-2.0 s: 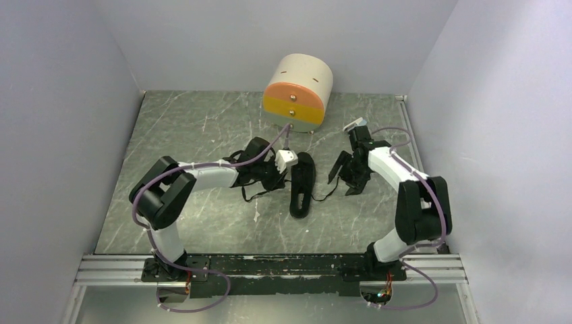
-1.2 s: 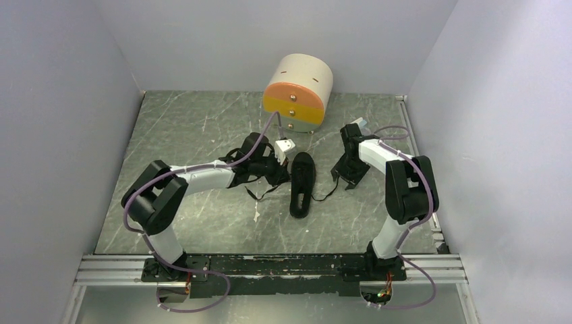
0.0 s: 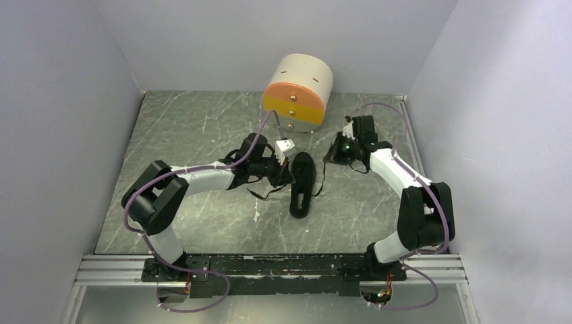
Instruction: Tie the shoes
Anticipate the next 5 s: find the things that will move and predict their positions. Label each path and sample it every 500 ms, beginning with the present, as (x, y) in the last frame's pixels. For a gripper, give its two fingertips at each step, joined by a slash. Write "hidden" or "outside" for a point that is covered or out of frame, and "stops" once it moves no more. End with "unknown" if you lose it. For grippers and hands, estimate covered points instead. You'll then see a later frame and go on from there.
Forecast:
robot's right gripper: (324, 159)/(324, 159) (273, 155)/(273, 155) (266, 183)/(266, 183) (265, 176)/(275, 179) (302, 161)/(316, 161) (282, 191)/(288, 182) (264, 193)/(266, 185) (263, 192)/(267, 185) (265, 189)/(269, 184) (267, 190)/(267, 190) (272, 198)/(272, 198)

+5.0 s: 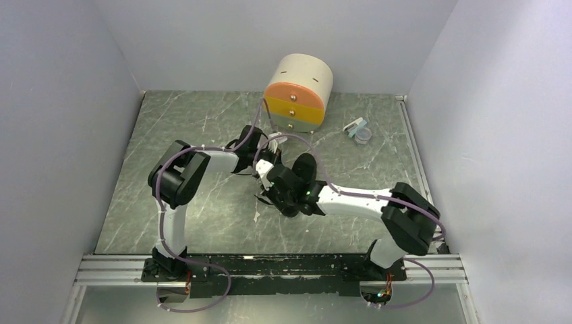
robot's right gripper: (271, 198)/(272, 198) (275, 189)/(276, 189) (273, 195)/(281, 191) (262, 199)/(267, 193) (264, 171)/(275, 166) (301, 193)/(315, 194) (295, 197)/(308, 198) (293, 198)/(307, 199) (303, 198)/(319, 197) (273, 209)/(277, 201) (258, 202)/(263, 196)

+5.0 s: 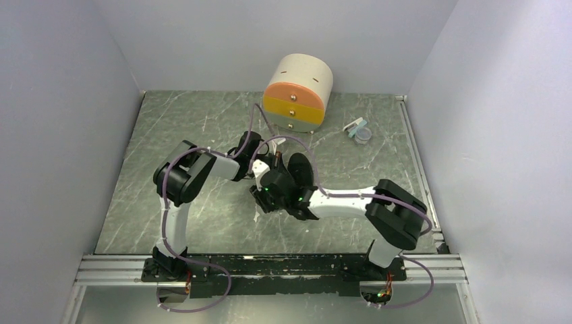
robot's left gripper: (295, 183)/(295, 183) (294, 182)/(294, 182) (294, 181)/(294, 181) (291, 182)/(291, 182) (296, 181)/(296, 181) (297, 181)/(297, 181) (297, 181)/(297, 181) (297, 182)/(297, 182) (297, 182)/(297, 182) (300, 191)/(300, 191) (298, 205)/(298, 206)
robot's right gripper: (257, 201)/(262, 196) (260, 196)/(265, 192) (259, 196)/(259, 196) (269, 187)/(269, 187) (318, 181)/(318, 181) (347, 200)/(347, 200) (315, 177)/(325, 172) (309, 199)/(312, 191) (307, 194)/(308, 194) (306, 186)/(307, 185) (311, 197)/(312, 197)

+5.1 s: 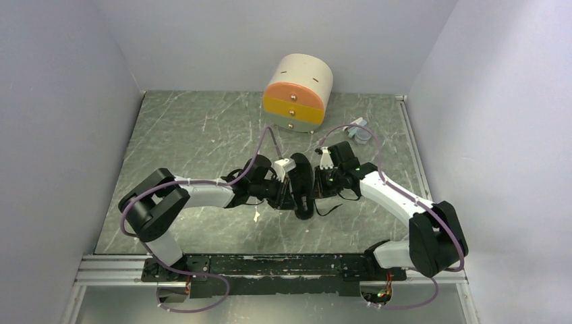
robot's left gripper: (296, 206)/(297, 207) (285, 195)/(298, 205) (291, 171)/(297, 175) (295, 181)/(301, 184) (297, 185)/(298, 186) stops
robot's right gripper: (312, 196)/(312, 196) (310, 196)/(310, 196) (309, 196)/(309, 196) (309, 196)/(309, 196) (307, 194)/(307, 194) (302, 191)/(303, 191) (302, 189)/(302, 189) (301, 190)/(301, 190) (301, 189)/(302, 189) (309, 177)/(314, 176) (304, 183)/(309, 182)

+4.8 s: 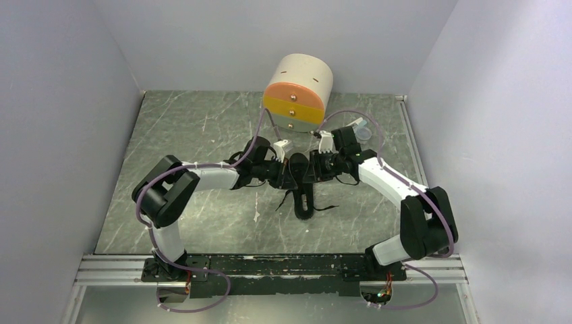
robot's right gripper: (303, 180)/(308, 179) (304, 190)/(308, 189) (305, 187)/(305, 187) (303, 187)/(303, 187) (300, 190)/(300, 190) (302, 190)/(302, 190) (302, 190)/(302, 190) (301, 190)/(301, 190) (299, 187)/(299, 187) (299, 183)/(299, 182) (297, 181)/(297, 181)

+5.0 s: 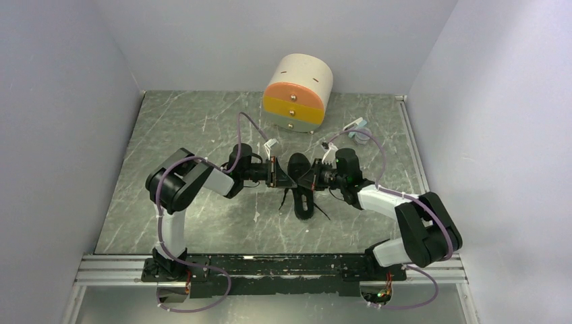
robot's left gripper: (297, 186)/(297, 186) (288, 171)/(292, 174) (295, 176)/(298, 179) (292, 181)/(295, 186) (294, 182)/(297, 188) (297, 185)/(297, 185) stops
robot's right gripper: (297, 181)/(297, 181) (299, 182)/(299, 182) (299, 183)/(299, 183) (299, 184)/(299, 184) (299, 184)/(299, 184) (299, 186)/(302, 186) (301, 176)/(311, 179) (301, 182)/(308, 185) (306, 192)/(307, 192) (301, 176)/(308, 176) (299, 179)/(301, 179)

